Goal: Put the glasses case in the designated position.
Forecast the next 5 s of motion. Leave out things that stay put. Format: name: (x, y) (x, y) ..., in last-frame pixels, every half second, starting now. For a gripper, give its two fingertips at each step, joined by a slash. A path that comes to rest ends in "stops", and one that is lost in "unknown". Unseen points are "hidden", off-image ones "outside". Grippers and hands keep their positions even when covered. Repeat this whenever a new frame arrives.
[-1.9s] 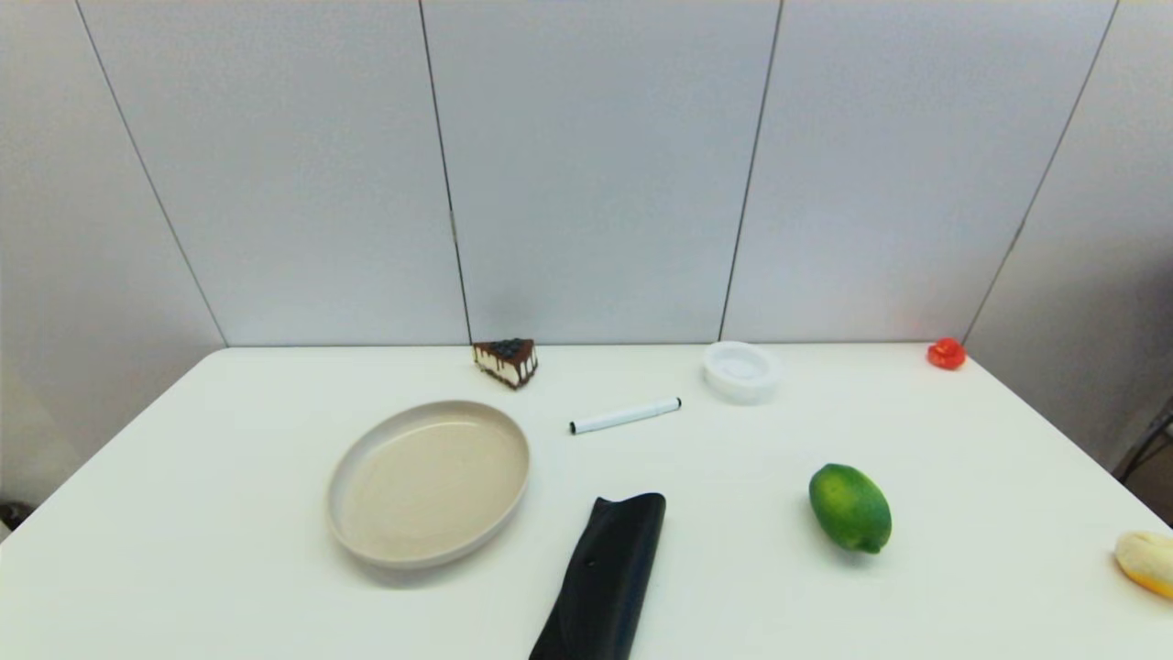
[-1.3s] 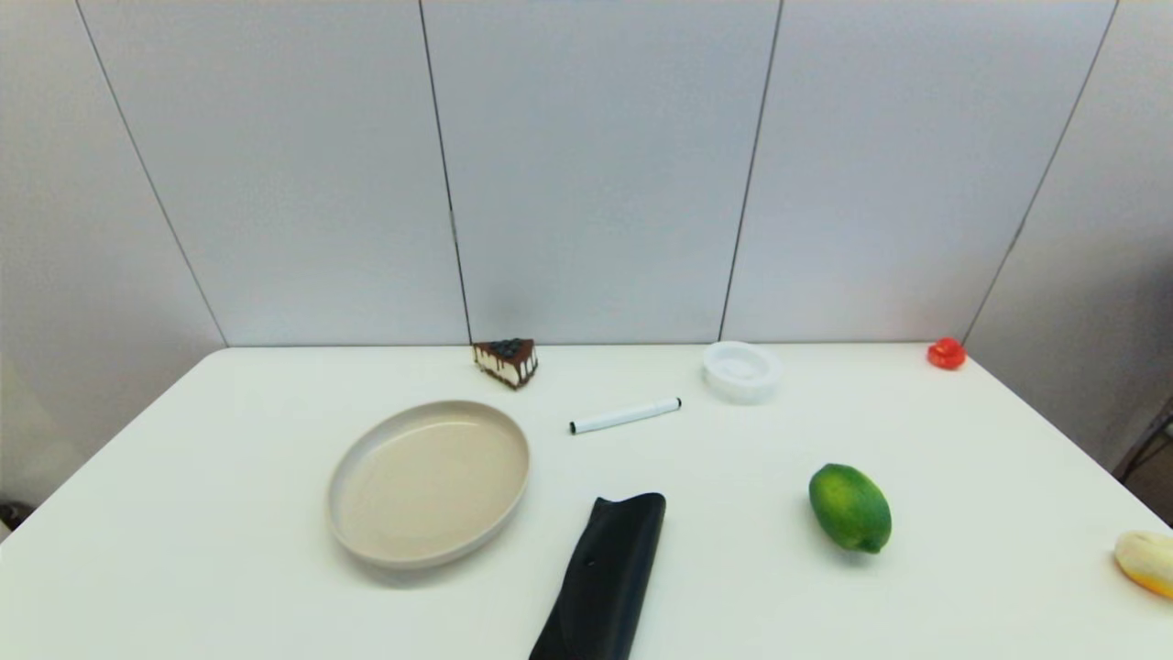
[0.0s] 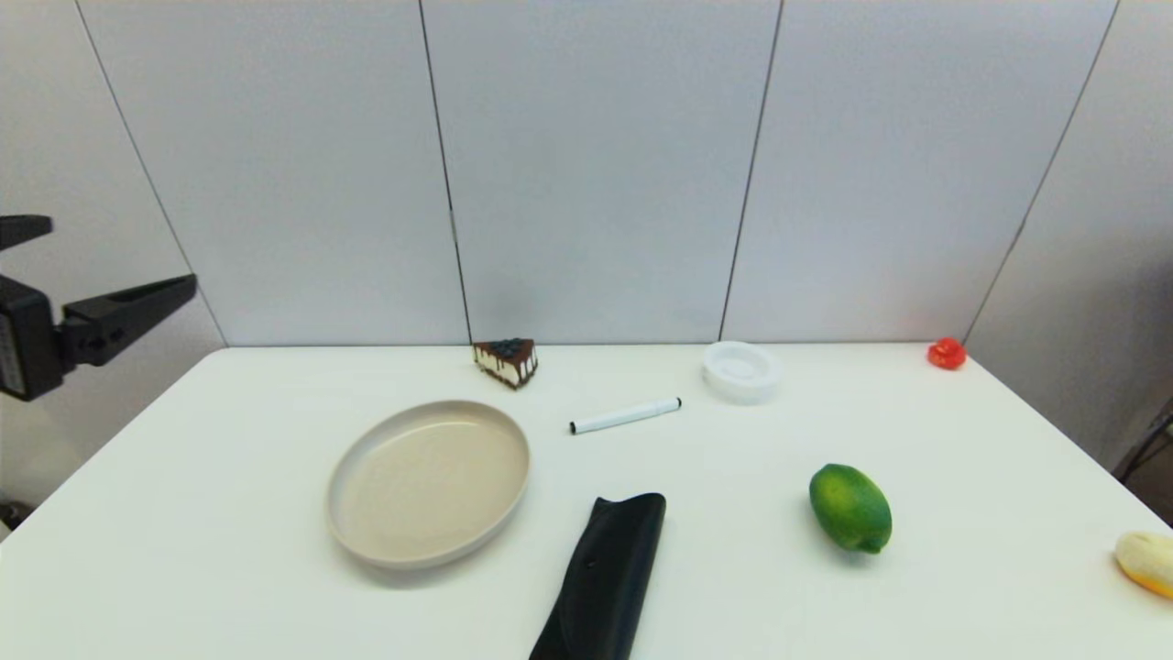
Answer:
robot's left gripper: outside/(150, 277) (254, 229)/(336, 299) (379, 302)/(437, 376) (416, 361)/(493, 415) (424, 429)/(511, 473) (464, 473)/(556, 531) (514, 543)/(612, 613) (520, 558)/(619, 624) (525, 567)/(623, 630) (557, 554)/(653, 606) (570, 547)/(660, 593)

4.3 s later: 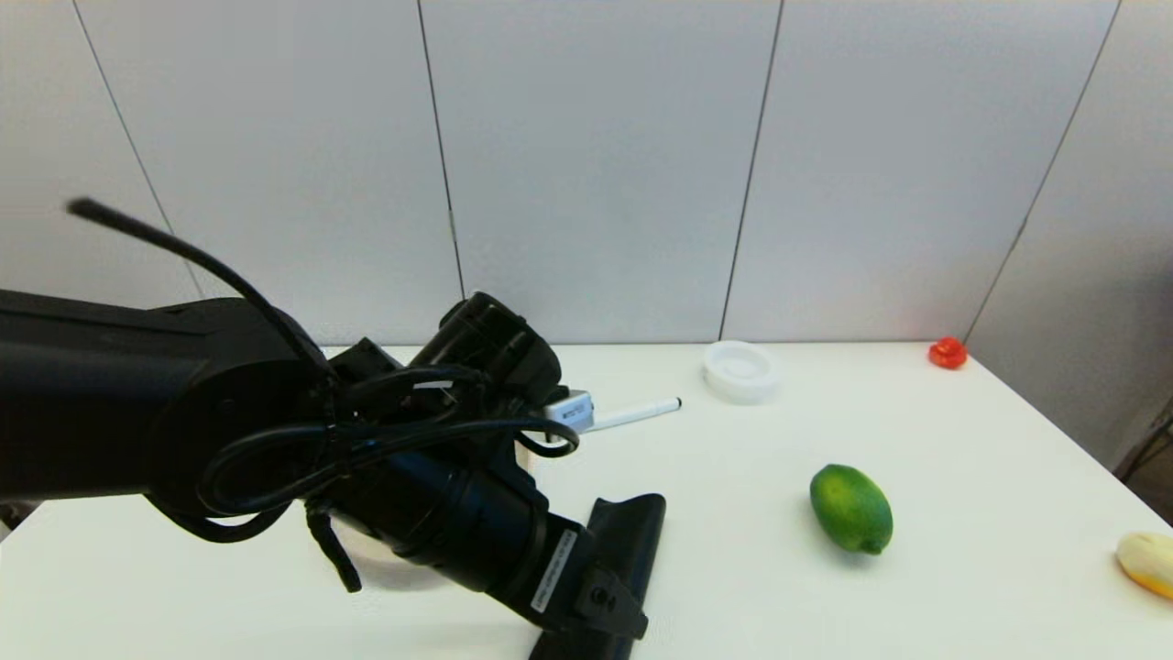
robot's left gripper: (541, 568)/(638, 627) (574, 544)/(665, 591) (567, 524)/(648, 570) (568, 497)/(641, 551) (565, 493)/(627, 568) (552, 501)/(607, 589) (567, 521)/(628, 619) (564, 528)/(628, 624) (589, 537)/(673, 619) (580, 527)/(664, 603) (555, 529)/(632, 616)

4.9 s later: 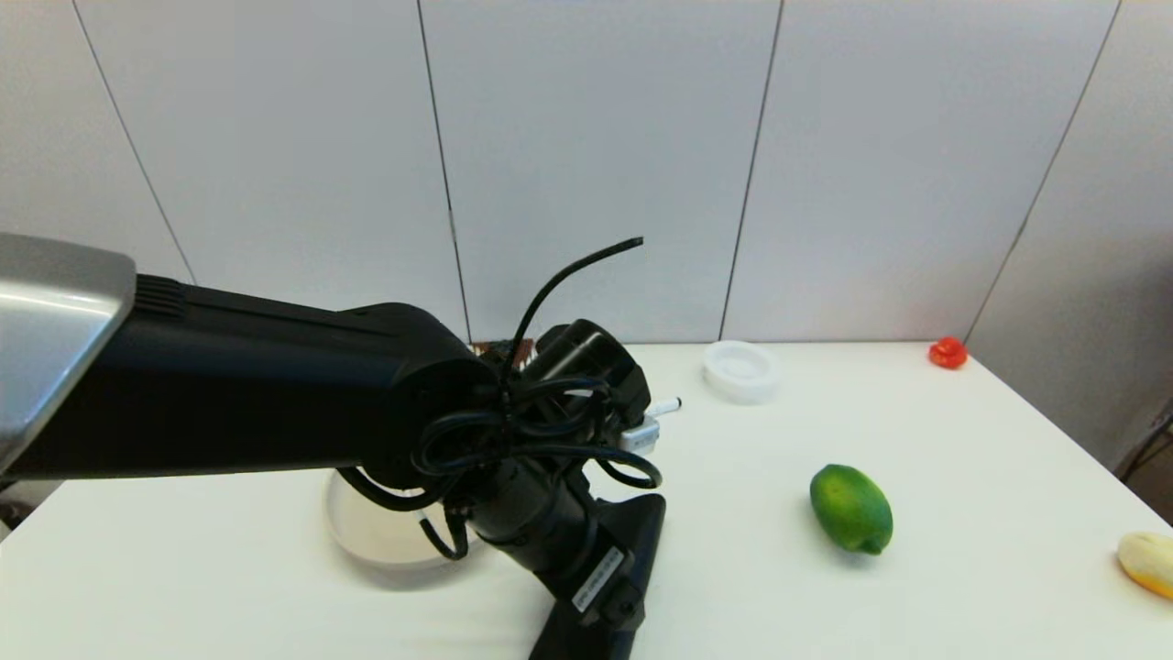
robot's left gripper: (557, 528)/(635, 613) (542, 538)/(612, 637) (545, 552)/(615, 649) (549, 554)/(618, 655) (555, 562)/outside (555, 569)/outside (558, 568)/outside (556, 568)/outside (559, 576)/(613, 653) (569, 591)/(598, 634) (573, 569)/(596, 601)

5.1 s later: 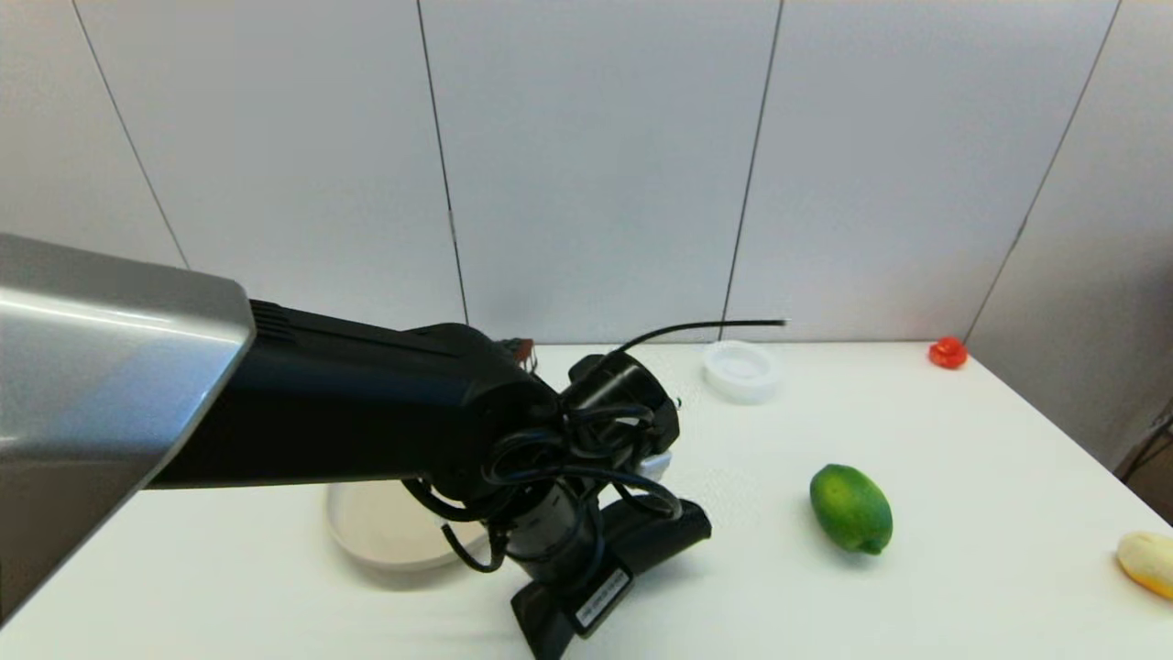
black glasses case: (607, 568) (564, 457) (471, 352) (349, 324) (268, 359) (244, 387) (251, 391) (258, 402) (260, 424) stops
robot's left gripper: (570, 561)/(593, 592) (544, 470)/(567, 492) (452, 358)/(476, 374) (321, 295)/(342, 315) (228, 360)/(248, 382) (208, 389)/(233, 402) (227, 401)/(252, 411) (225, 402)/(252, 412) (208, 390)/(273, 414) (179, 311)/(269, 341) outside/(107, 115)

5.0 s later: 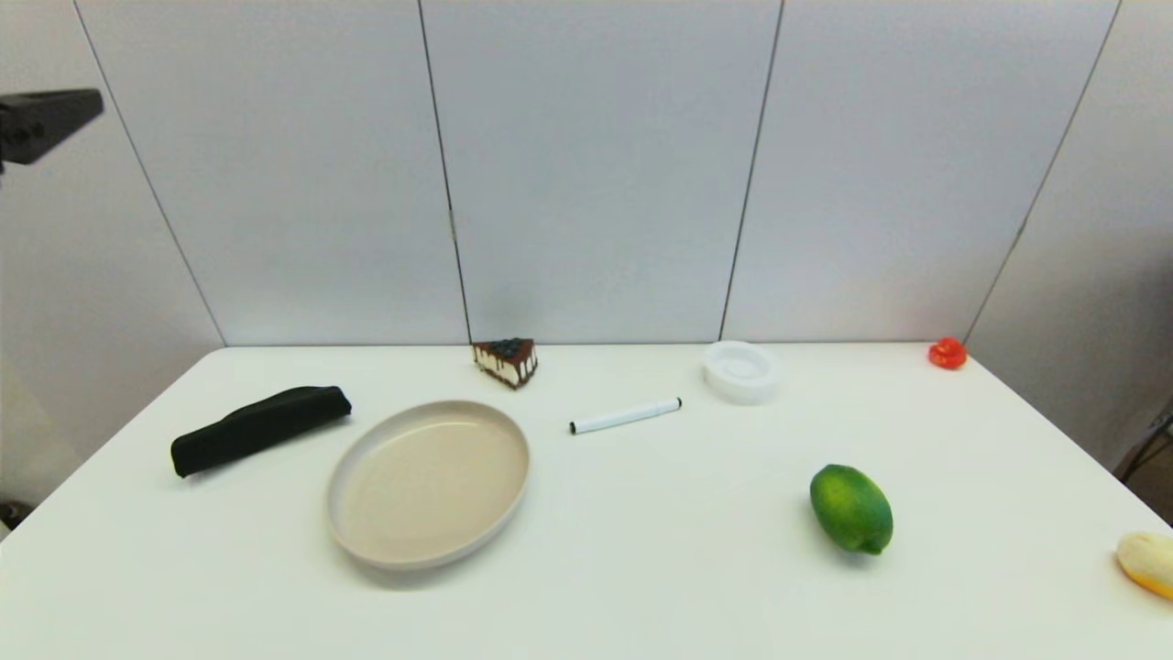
robot's left gripper: outside/(107, 115) outside outside stops

